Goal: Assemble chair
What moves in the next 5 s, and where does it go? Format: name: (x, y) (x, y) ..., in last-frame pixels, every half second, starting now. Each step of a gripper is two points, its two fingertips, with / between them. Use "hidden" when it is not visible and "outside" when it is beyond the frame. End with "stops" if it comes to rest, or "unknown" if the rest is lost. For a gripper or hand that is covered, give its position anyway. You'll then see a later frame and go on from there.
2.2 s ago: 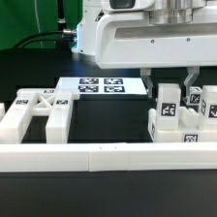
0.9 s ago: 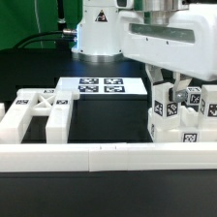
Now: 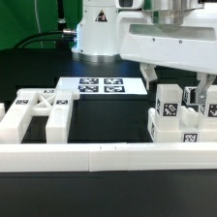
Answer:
gripper: (156, 92)/(195, 100) (150, 95)/(196, 97) (152, 97)/(189, 96) (159, 97)/(179, 96) (158, 97)/(178, 98) (157, 97)/(175, 100) (155, 97)/(166, 101) (151, 94)/(170, 104) (143, 95)/(181, 101) (142, 97)/(187, 99) (142, 99)/(187, 98)

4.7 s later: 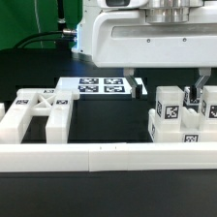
white chair leg: (169, 109) (169, 109) (165, 109) (167, 108) (169, 108) (167, 109) (165, 109) (163, 109) stops
gripper: (143, 97)/(190, 98) (146, 99)/(183, 98) (154, 99)/(175, 98) (159, 97)/(177, 100) (161, 96)/(175, 100) (164, 95)/(167, 100) (165, 91)/(179, 103) (157, 89)/(189, 99) (144, 87)/(188, 92) (145, 87)/(192, 88) (147, 86)/(194, 87)

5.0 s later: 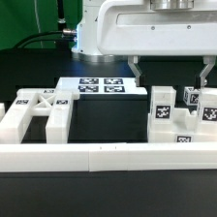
white chair leg: (163, 109) (163, 109) (163, 109) (163, 109) (162, 109) (164, 108) (164, 101) (153, 86) (135, 89) (114, 99) (108, 108)
white chair seat: (182, 128) (182, 128) (182, 128) (182, 128) (179, 127) (177, 125) (175, 114) (167, 100) (154, 94) (137, 94) (132, 96)
white chair leg: (209, 111) (209, 111) (209, 111) (209, 111) (207, 109) (207, 106) (207, 95) (200, 79) (184, 82) (161, 94) (152, 106)
gripper: (147, 86)/(194, 87) (143, 88)/(187, 88) (139, 103)/(181, 105) (132, 120)/(172, 124) (133, 125)/(166, 128) (140, 125)/(159, 127) (135, 101)/(155, 103) (127, 92)/(148, 93) (116, 77)/(135, 81) (104, 76)/(122, 81) (97, 76)/(113, 84)

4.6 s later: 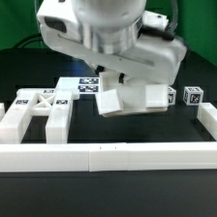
white chair leg: (109, 101) (107, 109) (105, 118) (104, 123) stops
white chair seat: (133, 94) (132, 96) (131, 99) stops
white chair leg: (156, 97) (151, 109) (146, 121) (143, 129) stops
gripper: (102, 72)/(119, 78) (96, 79)/(113, 87) (93, 80)/(128, 95) (83, 78)/(119, 93) (73, 80)/(111, 95) (65, 87)/(109, 94) (47, 90)/(93, 94) (27, 96)/(72, 98) (25, 93)/(70, 92) (29, 97)/(71, 93) (34, 113)/(76, 108)

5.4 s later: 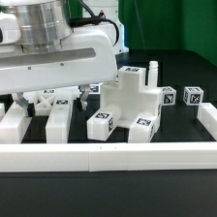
white chair backrest: (40, 115) (40, 115) (38, 115) (37, 115) (37, 115) (39, 76) (43, 68) (47, 60) (95, 38) (108, 36) (116, 38)
gripper: (34, 115)/(76, 110) (37, 126)/(78, 121) (35, 128)/(75, 124) (37, 129)/(77, 126) (47, 128)/(64, 127) (49, 93)/(67, 91) (48, 74)/(67, 72) (52, 70)/(69, 70) (94, 47)/(109, 47) (99, 49)/(115, 49) (121, 47)/(140, 47)

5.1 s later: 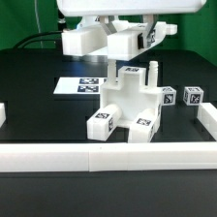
white chair backrest: (117, 39) (130, 42) (133, 45) (134, 48) (134, 49) (134, 50) (136, 49) (135, 50) (133, 50) (131, 53) (131, 58)
gripper: (123, 47)/(142, 47) (141, 50)/(160, 51) (145, 53)/(164, 53) (140, 58)/(159, 58) (143, 58)/(162, 59) (139, 57)/(158, 58) (144, 57)/(162, 57) (145, 57)/(164, 57) (143, 57)/(162, 57) (143, 59)/(162, 59) (140, 70)/(159, 70)

